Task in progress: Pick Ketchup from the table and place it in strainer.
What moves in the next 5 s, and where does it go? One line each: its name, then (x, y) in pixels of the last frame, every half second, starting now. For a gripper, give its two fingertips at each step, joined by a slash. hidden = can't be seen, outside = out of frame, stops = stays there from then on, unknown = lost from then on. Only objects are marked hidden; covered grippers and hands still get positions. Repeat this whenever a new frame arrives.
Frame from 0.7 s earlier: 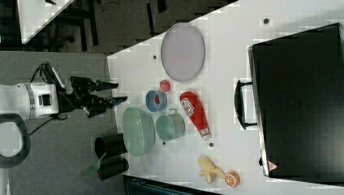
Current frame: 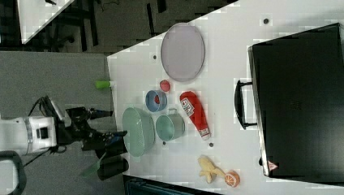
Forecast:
red ketchup bottle: (195, 113) (195, 113) (195, 113) (195, 113) (194, 114) (188, 115) (158, 116) (129, 118) (112, 122) (120, 133) (130, 133)
black robot gripper: (112, 114)/(127, 133) (151, 111)/(159, 119) (176, 106)/(180, 107) (185, 102)/(189, 104) (191, 105)/(196, 107) (190, 108)/(196, 110) (161, 110)/(167, 112) (132, 113)/(138, 113) (115, 118)/(121, 118) (123, 129)/(128, 130) (128, 129)/(133, 130)

